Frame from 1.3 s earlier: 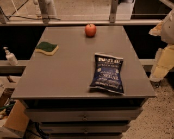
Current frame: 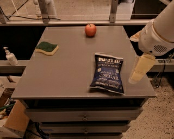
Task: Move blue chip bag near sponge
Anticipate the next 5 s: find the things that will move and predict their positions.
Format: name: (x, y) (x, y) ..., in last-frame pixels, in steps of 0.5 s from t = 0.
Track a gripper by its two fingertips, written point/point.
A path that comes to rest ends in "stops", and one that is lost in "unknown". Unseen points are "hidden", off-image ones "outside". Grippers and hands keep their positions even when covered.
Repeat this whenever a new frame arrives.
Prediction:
blue chip bag: (108, 74) (108, 74) (108, 74) (107, 74) (106, 73) (103, 68) (94, 59) (84, 51) (73, 50) (66, 50) (65, 49)
robot gripper: (132, 82)/(130, 39) (123, 85)/(122, 45) (115, 88)/(113, 51) (110, 87)/(108, 59) (107, 83)/(106, 63) (103, 76)/(102, 60) (94, 66)/(95, 51) (83, 58)/(85, 43) (72, 57)/(74, 43) (65, 56)/(68, 43) (64, 54)/(67, 42)

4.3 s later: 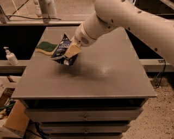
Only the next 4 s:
blue chip bag: (67, 50) (66, 49) (65, 48) (65, 48) (67, 47) (64, 48) stops
robot gripper: (66, 56)/(69, 43) (64, 55)/(67, 43) (63, 54)/(66, 42) (63, 53)/(66, 41) (65, 52)/(68, 41) (65, 57)/(72, 37) (69, 57)/(77, 35) (77, 57)/(86, 34) (90, 60)/(98, 34)

